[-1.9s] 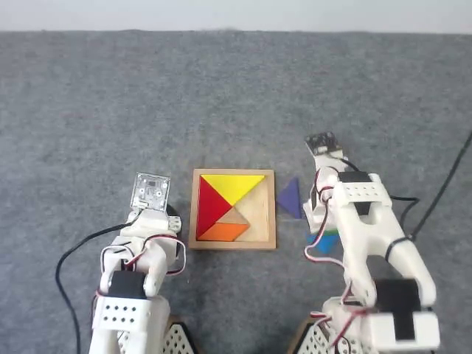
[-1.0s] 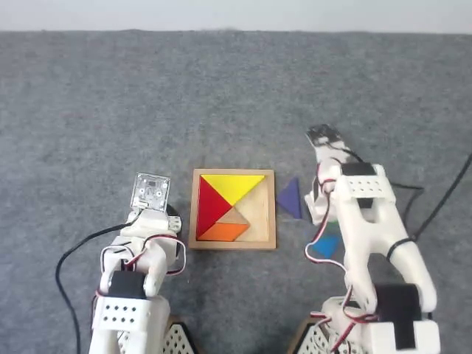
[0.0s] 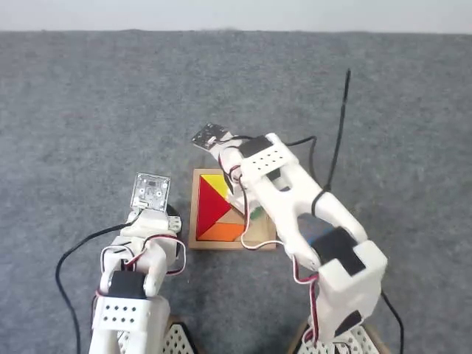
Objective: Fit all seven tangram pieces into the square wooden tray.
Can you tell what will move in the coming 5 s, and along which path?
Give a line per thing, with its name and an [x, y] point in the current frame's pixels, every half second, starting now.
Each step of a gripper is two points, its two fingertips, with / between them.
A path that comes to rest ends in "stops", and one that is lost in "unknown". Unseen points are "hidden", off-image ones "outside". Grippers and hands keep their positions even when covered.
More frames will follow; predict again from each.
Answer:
right gripper: [245, 207]/[256, 198] [248, 205]/[259, 196] [250, 203]/[262, 194] [253, 201]/[265, 192] [262, 199]/[274, 191] [271, 198]/[284, 190] [284, 202]/[297, 195] [298, 207]/[311, 201] [313, 219]/[327, 214] stops

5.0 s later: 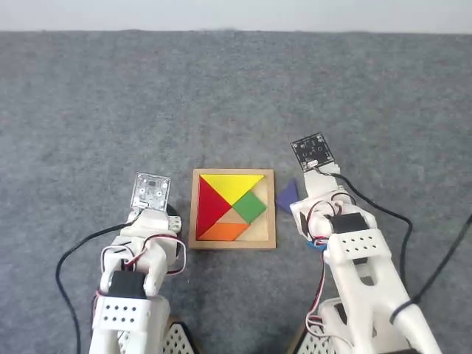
right gripper: [313, 220]/[326, 215] [318, 219]/[332, 215] [323, 218]/[336, 215] [324, 218]/[337, 215] [324, 218]/[337, 215] [324, 218]/[337, 215] [324, 218]/[337, 215] [324, 218]/[337, 215] [324, 218]/[337, 215] [326, 223]/[336, 217] [329, 228]/[336, 219]

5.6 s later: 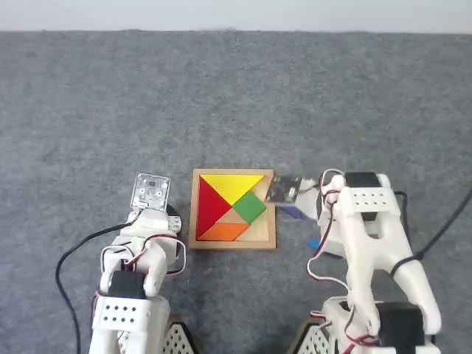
small blue triangle piece: [324, 244] hidden hidden hidden hidden hidden hidden [270, 181] [268, 184] [264, 187] [261, 190]
right gripper: [332, 235]/[335, 222] [331, 240]/[332, 227] [330, 245]/[328, 232] [330, 249]/[325, 237] [320, 236]/[322, 225] [309, 222]/[318, 213] [272, 201]/[285, 194] [262, 182]/[274, 176] [259, 180]/[271, 175] [255, 180]/[268, 178] [260, 179]/[273, 178]

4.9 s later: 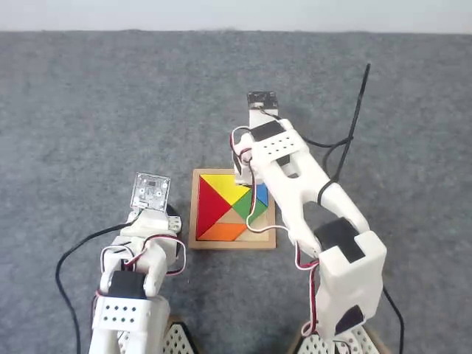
purple triangle piece: hidden [291, 200] [291, 200] [291, 200] [291, 200] [291, 204] [293, 214] hidden [296, 220] hidden [315, 177]
right gripper: [253, 181]/[266, 180] [288, 172]/[301, 172] [316, 170]/[329, 171] [314, 173]/[328, 173] [291, 185]/[304, 181] [287, 197]/[299, 191] [288, 205]/[300, 200] [283, 215]/[296, 209] [284, 218]/[296, 212] [299, 208]/[312, 204] [322, 192]/[335, 191]

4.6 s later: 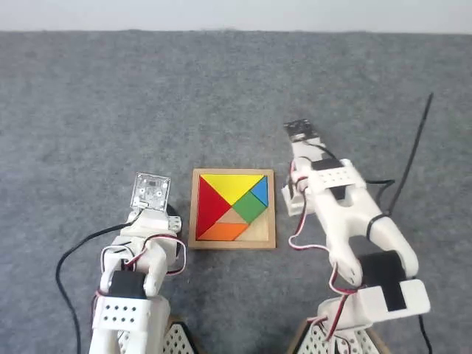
purple triangle piece: hidden [315, 177] hidden [314, 177] [310, 176] [307, 174] [312, 174] [312, 185] [292, 195] hidden hidden
right gripper: [303, 206]/[316, 202] [319, 191]/[333, 189] [309, 185]/[322, 182] [303, 174]/[317, 173] [302, 167]/[315, 167] [300, 165]/[313, 167] [304, 167]/[317, 168] [302, 178]/[315, 178] [280, 193]/[294, 189] [259, 215]/[267, 206] [257, 228]/[257, 216]

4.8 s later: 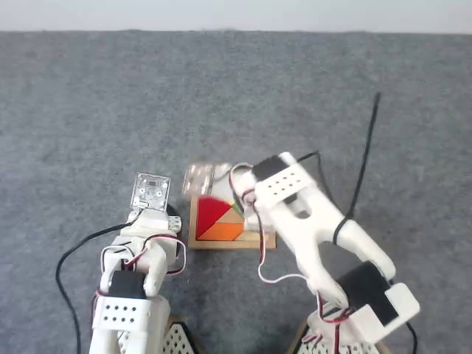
right gripper: [256, 225]/[260, 212] [259, 232]/[253, 221] [260, 232]/[251, 221] [263, 229]/[255, 218] [267, 234]/[267, 223] [259, 243]/[266, 231] [255, 244]/[263, 233] [263, 239]/[271, 229] [281, 229]/[292, 220] [285, 213]/[296, 206] [295, 199]/[306, 194]

